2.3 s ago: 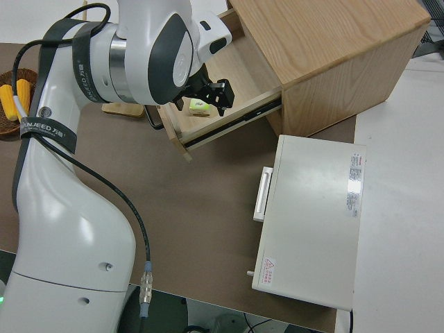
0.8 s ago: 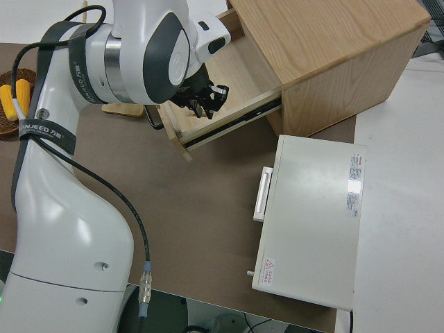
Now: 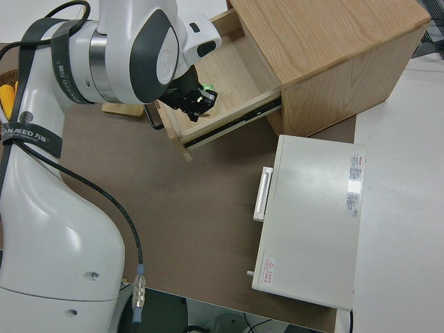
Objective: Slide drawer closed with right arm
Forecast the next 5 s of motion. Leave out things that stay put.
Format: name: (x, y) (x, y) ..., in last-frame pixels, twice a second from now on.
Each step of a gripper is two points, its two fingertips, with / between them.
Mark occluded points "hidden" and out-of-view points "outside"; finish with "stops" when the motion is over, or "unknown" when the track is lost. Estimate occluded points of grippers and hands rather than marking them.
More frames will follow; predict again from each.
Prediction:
wooden drawer with black handle: (207, 85) (207, 85) (207, 85) (207, 85) (207, 85) (207, 85) (207, 85) (207, 85) (208, 84) (217, 80) (228, 75)
green tissue pack: (202, 99) (202, 99) (202, 99) (202, 99) (202, 99) (202, 99) (202, 99) (202, 99) (204, 99) (214, 93) (228, 87)
black robot gripper: (192, 119)/(196, 120) (158, 117)/(161, 117) (134, 115)/(137, 116) (124, 116)/(128, 115) (115, 117)/(119, 115) (123, 117)/(127, 115) (130, 117)/(134, 115) (138, 117)/(142, 114) (143, 117)/(147, 114) (155, 112)/(159, 110) (168, 105)/(173, 103)

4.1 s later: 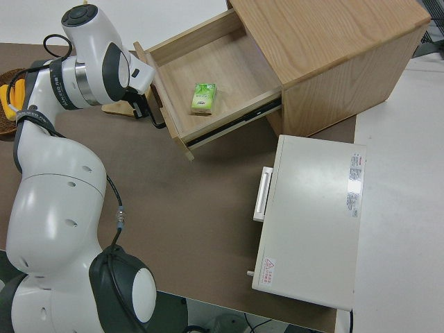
wooden drawer with black handle: (209, 84) (220, 79) (231, 74) (242, 68) (257, 61) (267, 57) (274, 53) (279, 51) (283, 49) stops
green tissue pack: (204, 99) (218, 92) (232, 85) (246, 78) (265, 69) hidden hidden hidden hidden hidden hidden
black robot gripper: (144, 117)/(148, 114) (158, 110)/(162, 108) (172, 104)/(176, 102) (187, 98)/(191, 96) (211, 96)/(215, 94) (225, 95)/(230, 93) (237, 94)/(241, 92) (246, 94)/(250, 92) (250, 94)/(254, 92) (251, 94)/(255, 92) (231, 96)/(235, 95)

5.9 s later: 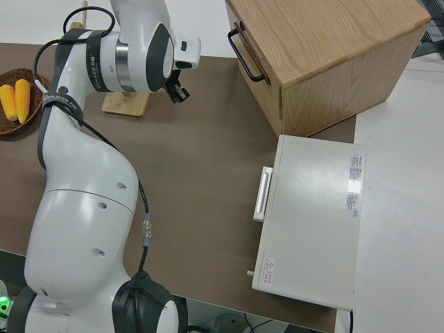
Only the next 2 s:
black robot gripper: (178, 101)/(181, 101) (170, 115)/(173, 115) (178, 118)/(187, 119) (187, 121)/(202, 122) (196, 123)/(218, 125)

